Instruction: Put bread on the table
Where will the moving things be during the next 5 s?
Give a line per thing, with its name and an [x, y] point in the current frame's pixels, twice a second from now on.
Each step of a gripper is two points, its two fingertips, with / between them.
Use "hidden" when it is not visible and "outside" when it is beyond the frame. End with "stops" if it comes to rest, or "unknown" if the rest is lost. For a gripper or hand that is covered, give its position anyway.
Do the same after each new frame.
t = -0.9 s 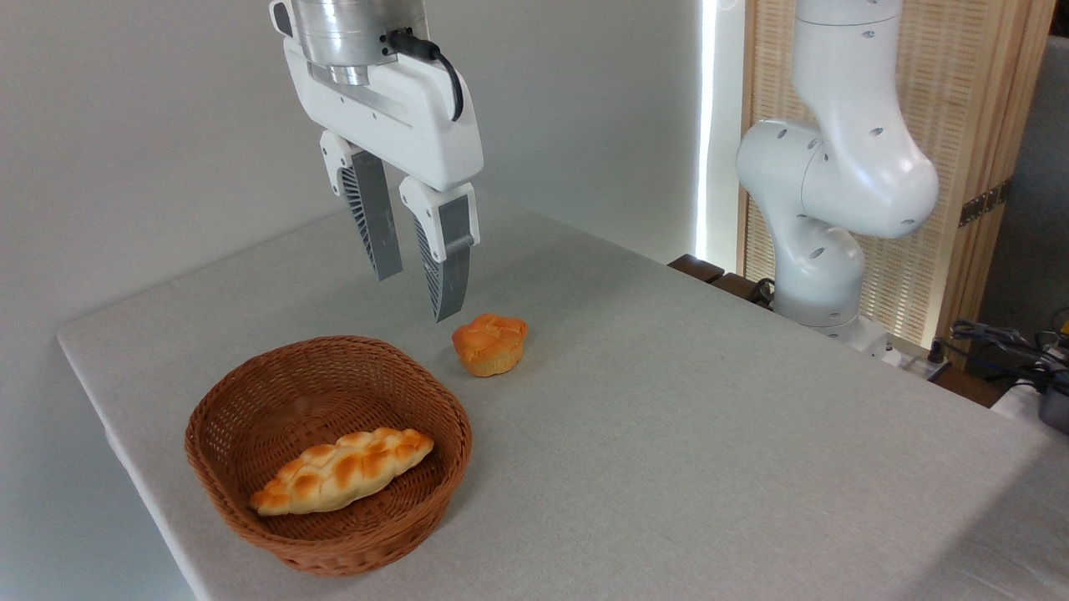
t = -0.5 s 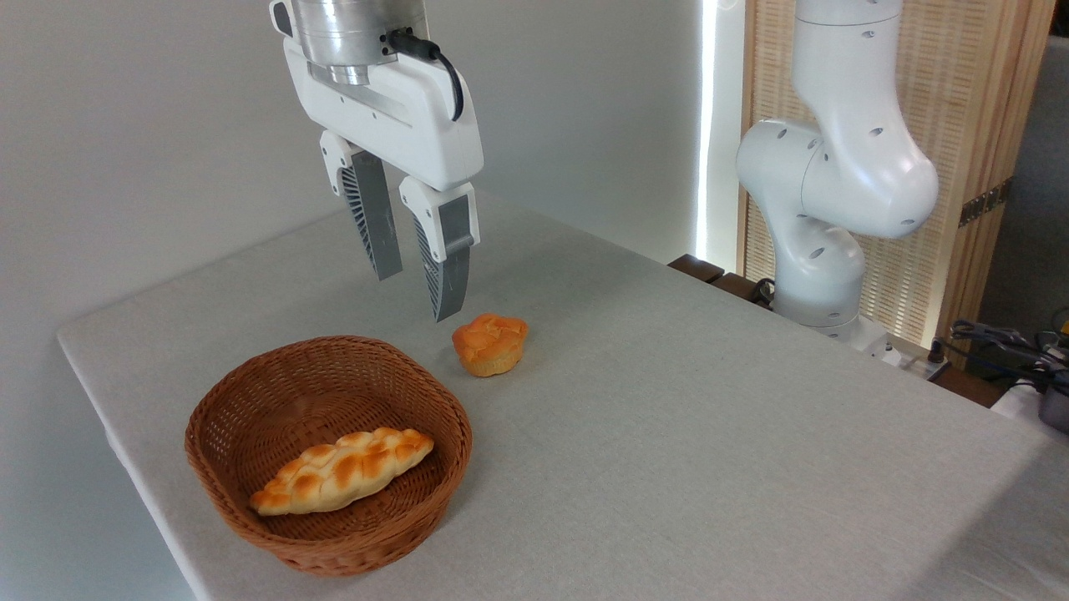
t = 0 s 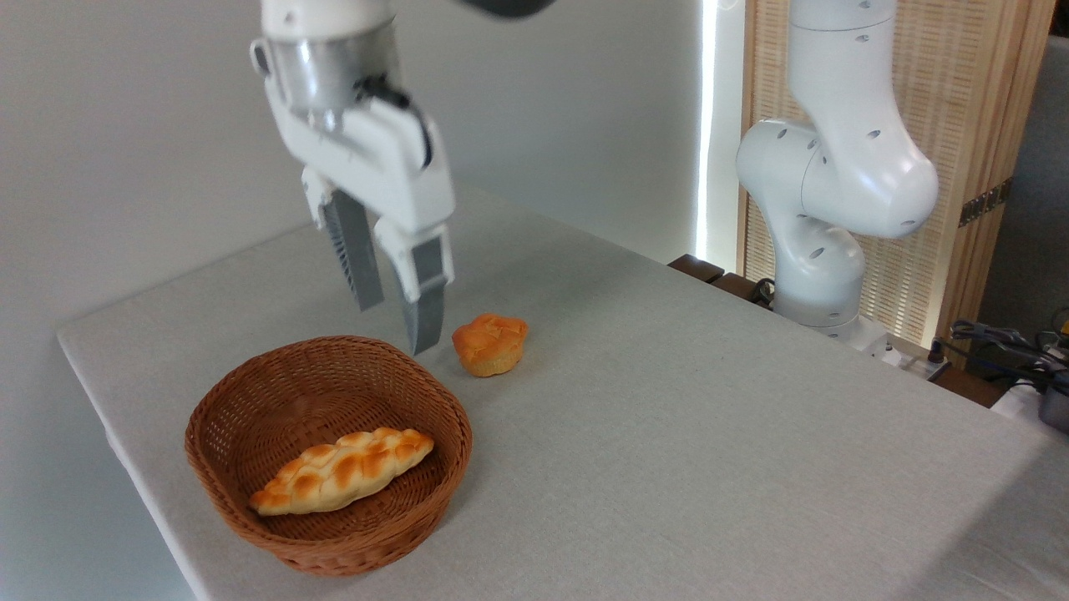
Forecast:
braided bread loaf: [341, 471] [341, 471] [341, 471] [339, 471] [341, 471] [336, 468] [327, 448] [384, 409] [465, 411] [546, 412] [575, 417]
robot gripper: [371, 305]/[424, 351] [307, 381]/[361, 424] [334, 427]/[376, 467] [336, 447]/[368, 487] [341, 457]/[362, 481] [338, 455]/[357, 476] [329, 428]/[348, 445] [384, 387]/[404, 403] [451, 378]/[480, 401] [518, 369]/[556, 398] [484, 337]/[530, 372]

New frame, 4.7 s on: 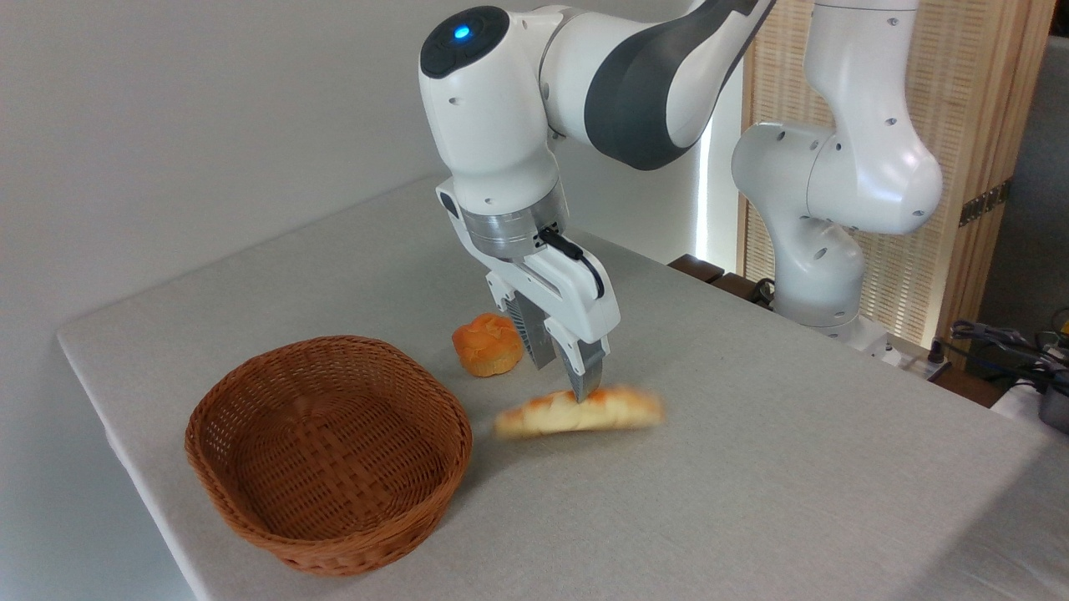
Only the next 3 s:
robot gripper: [545, 366]/[586, 397] [444, 317]/[493, 356] [366, 280]/[419, 323] [373, 285]/[426, 327] [378, 290]/[431, 331] [380, 294]/[434, 333] [382, 297]/[436, 336]

